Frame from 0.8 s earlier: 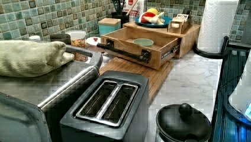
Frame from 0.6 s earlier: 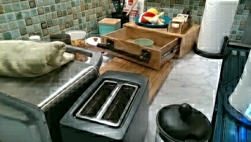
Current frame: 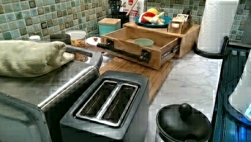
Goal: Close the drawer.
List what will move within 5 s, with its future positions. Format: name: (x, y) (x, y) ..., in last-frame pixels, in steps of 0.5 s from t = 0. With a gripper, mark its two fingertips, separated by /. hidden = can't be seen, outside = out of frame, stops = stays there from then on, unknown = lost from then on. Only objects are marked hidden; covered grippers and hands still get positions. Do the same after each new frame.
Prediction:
wooden drawer with black handle: (140, 47) (140, 47) (140, 47) (140, 47) (140, 47) (140, 47) (140, 47) (142, 46) (148, 43) (155, 40) (159, 37)
small light green bowl: (143, 44) (143, 44) (143, 44) (143, 44) (143, 44) (143, 44) (143, 44) (145, 43) (151, 41) hidden hidden
black robot gripper: (115, 7)/(114, 6) (114, 28)/(112, 27) (113, 41)/(112, 40) (113, 54)/(111, 54) (113, 67)/(111, 67) (115, 64)/(113, 63) (118, 60)/(116, 59) (122, 57)/(120, 56) (129, 52)/(127, 52) (138, 47)/(136, 47) (144, 44)/(142, 44)

